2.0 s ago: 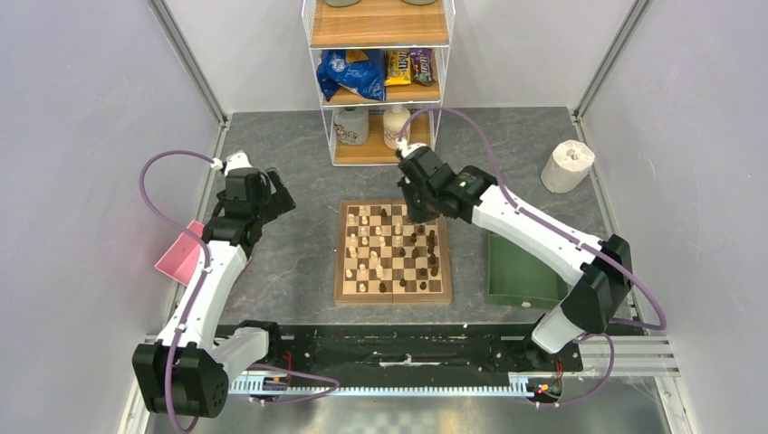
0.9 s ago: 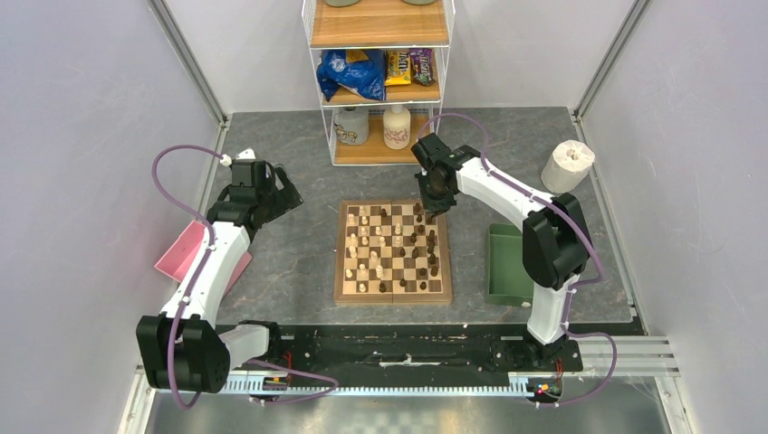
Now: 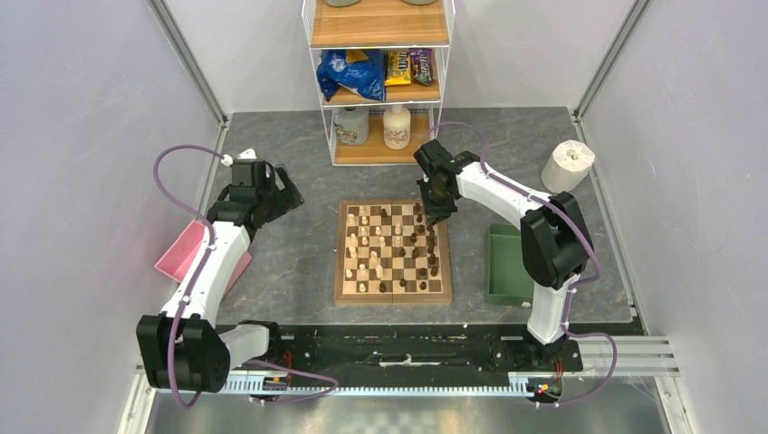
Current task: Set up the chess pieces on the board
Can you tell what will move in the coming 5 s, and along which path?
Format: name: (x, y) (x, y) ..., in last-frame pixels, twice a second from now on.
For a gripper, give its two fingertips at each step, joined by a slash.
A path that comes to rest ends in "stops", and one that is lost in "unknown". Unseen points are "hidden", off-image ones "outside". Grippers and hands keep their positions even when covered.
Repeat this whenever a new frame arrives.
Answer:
dark chess knight: (415, 253) (415, 253) (415, 253) (415, 253) (415, 253) (415, 253) (415, 249) (413, 226) (429, 205) (428, 207) (429, 215)
robot's right gripper: (430, 223)/(431, 223) (425, 215)/(434, 214) (411, 214)/(424, 212) (409, 243)/(421, 240) (409, 249)/(419, 247) (410, 250)/(419, 248) (413, 252)/(416, 251) (413, 224)/(416, 223) (430, 201)/(433, 201) (428, 206)/(430, 206) (429, 214)/(432, 213)

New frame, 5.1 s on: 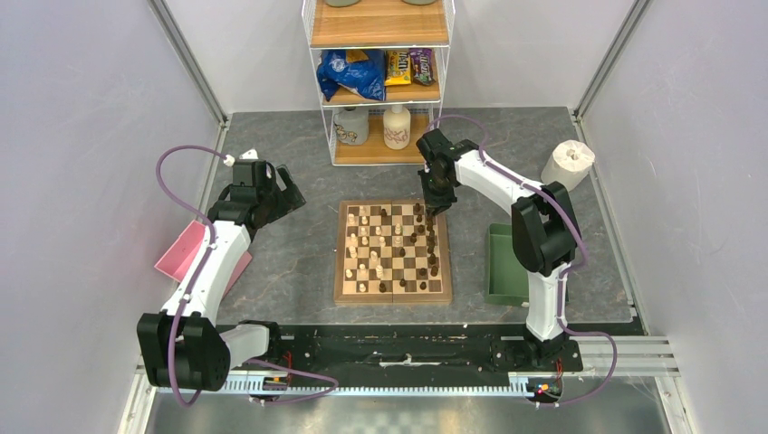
dark chess rook: (413, 237) (413, 237) (413, 237) (413, 237) (413, 237) (413, 237) (417, 228) (424, 211) (431, 194) (432, 195) (430, 202)
robot's right gripper: (429, 214)/(432, 214) (426, 214)/(435, 214) (422, 199)/(436, 198) (404, 224)/(416, 222) (409, 231)/(420, 230) (410, 234)/(418, 233) (411, 235)/(417, 234) (412, 230)/(414, 230) (435, 177)/(437, 177) (430, 195)/(431, 195) (429, 202)/(431, 202)

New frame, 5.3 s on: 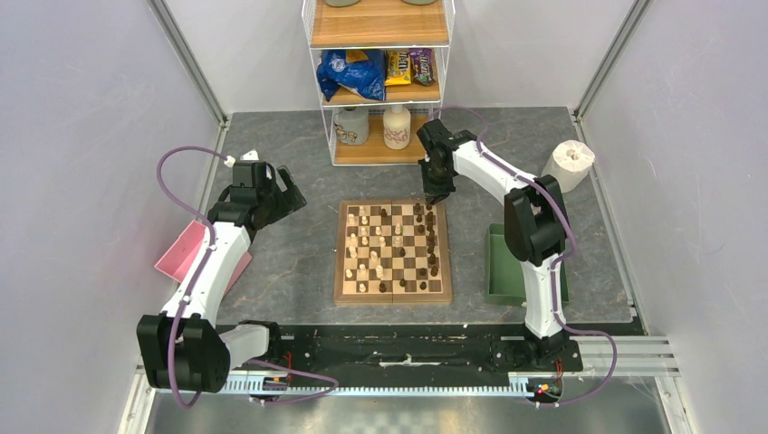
robot's left gripper: (275, 215)/(303, 200) (275, 215)/(304, 201) (275, 216)/(304, 201) (275, 215)/(304, 200) (267, 189)/(294, 170) (267, 218)/(294, 199) (262, 218)/(290, 199) stops
robot's right gripper: (429, 203)/(431, 203) (427, 205)/(433, 205) (427, 194)/(438, 194) (407, 210)/(420, 208) (407, 251)/(419, 248) (384, 281)/(394, 276) (376, 284)/(386, 279) (378, 284)/(385, 280) (382, 284)/(384, 282) (423, 279)/(425, 278) (437, 279)/(440, 278)

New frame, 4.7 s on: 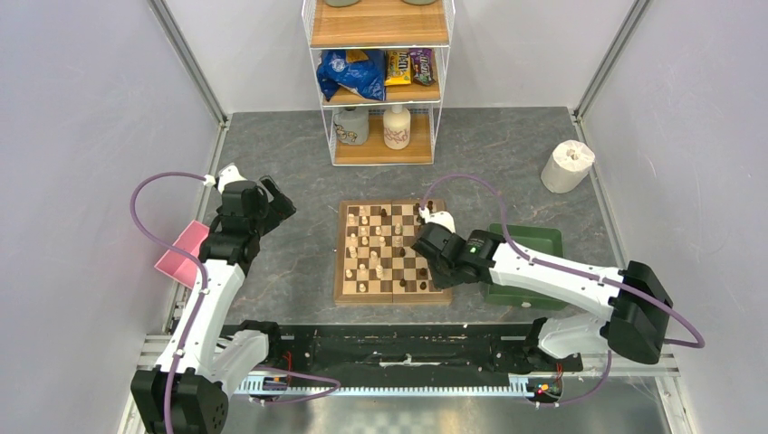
dark chess pawn: (403, 283) (403, 283) (403, 283) (403, 283) (403, 283) (403, 283) (403, 283) (403, 283) hidden hidden (419, 259)
robot's right gripper: (438, 281)/(440, 280) (434, 279)/(436, 279) (434, 279)/(436, 279) (433, 280)/(437, 279) (434, 280)/(445, 277) (408, 267)/(418, 263) (398, 278)/(404, 275) (400, 279)/(403, 278) (406, 264)/(407, 263) (416, 251)/(417, 250) (417, 254)/(418, 254)

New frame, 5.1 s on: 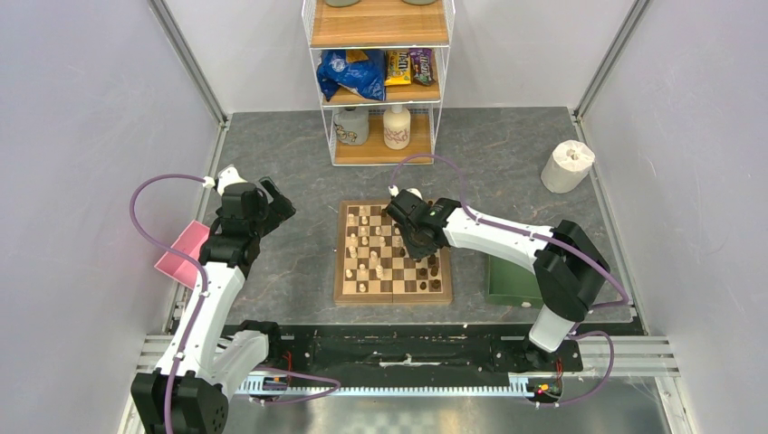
dark chess pawn: (402, 252) (402, 252) (402, 252) (402, 252) (402, 252) (402, 252) (403, 252) (406, 252) (415, 250) stops
robot's right gripper: (418, 255)/(418, 255) (419, 256)/(420, 256) (419, 258)/(422, 257) (416, 258)/(423, 255) (403, 251)/(413, 247) (400, 253)/(407, 250) (399, 251)/(402, 249) (405, 249)/(406, 248) (415, 246)/(415, 245) (420, 248)/(420, 248) (417, 249)/(423, 247)

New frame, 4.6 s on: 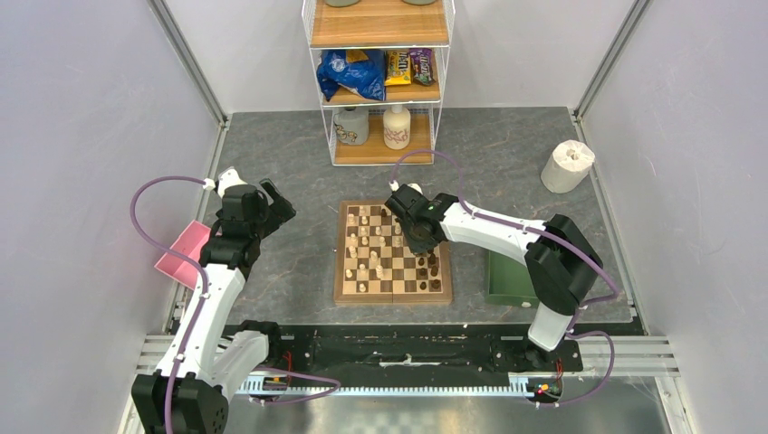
robot's right gripper: (419, 248)/(421, 248) (417, 249)/(423, 247) (412, 242)/(419, 239) (386, 220)/(395, 216) (381, 211)/(390, 207) stops

